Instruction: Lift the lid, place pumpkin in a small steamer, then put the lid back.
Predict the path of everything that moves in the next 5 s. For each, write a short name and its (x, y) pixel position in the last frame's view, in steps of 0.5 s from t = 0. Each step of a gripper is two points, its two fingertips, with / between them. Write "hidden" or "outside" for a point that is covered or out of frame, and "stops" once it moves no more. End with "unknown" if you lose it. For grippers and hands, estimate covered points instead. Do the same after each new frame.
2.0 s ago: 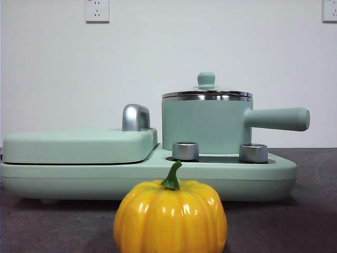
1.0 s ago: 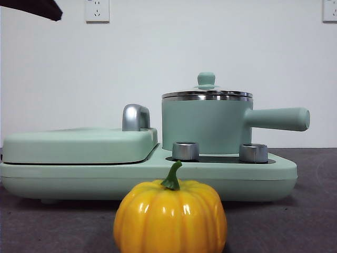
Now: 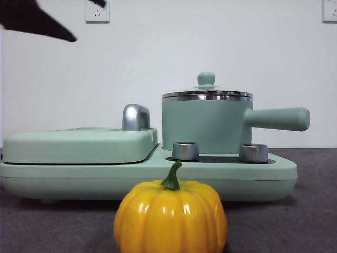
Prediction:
glass lid with green knob: (207, 90) (207, 90) (207, 90) (207, 90) (207, 90) (207, 78) (167, 38) (112, 30) (92, 33) stops
small orange pumpkin: (170, 219) (170, 219) (170, 219) (170, 219) (170, 219) (170, 219) (170, 219) (170, 219) (170, 219) (165, 198) (157, 148)
left gripper: (76, 41)/(104, 6) (131, 45)/(160, 13) (166, 70)/(197, 51) (190, 81)/(217, 71) (200, 84)/(218, 79) (199, 70)/(213, 66) (159, 26)/(174, 22) (106, 19)/(120, 17) (86, 23)/(100, 20) stops
right gripper: outside outside outside outside outside outside outside (127, 34)/(202, 90) (111, 177)/(198, 174) (108, 215)/(195, 190) (111, 151)/(190, 138)

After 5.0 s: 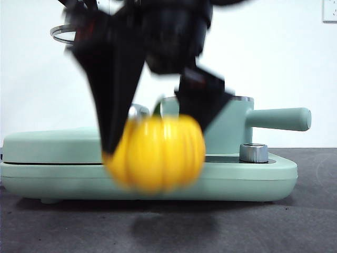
glass lid with green knob: (90, 33) (90, 33) (90, 33) (89, 33) (90, 35) (116, 46) (185, 58) (210, 87) (209, 89) (205, 88) (205, 86)
small orange pumpkin: (155, 151) (200, 76) (202, 118) hidden hidden hidden hidden hidden hidden hidden hidden
left gripper: (84, 23)/(98, 21) (84, 23)/(98, 21) (84, 23)/(98, 21) (84, 23)/(98, 21) (84, 24)/(99, 22) (108, 33)/(123, 31) (175, 46)/(191, 42) (202, 81)/(216, 78) (200, 83)/(215, 80) (196, 81)/(211, 79) (197, 80)/(212, 78)
right gripper: (108, 154)/(189, 141) (177, 77)/(220, 80) (183, 118)/(222, 121) (179, 125)/(220, 128) (183, 64)/(223, 72) (263, 0)/(293, 11) outside outside outside outside outside

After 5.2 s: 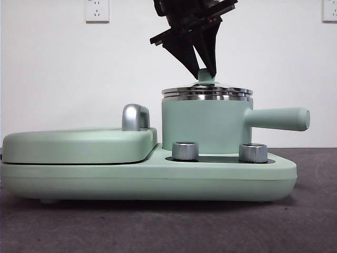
left gripper: (199, 80)/(214, 77) (192, 86)/(226, 77) (131, 20)/(167, 16) outside outside outside outside outside outside outside outside

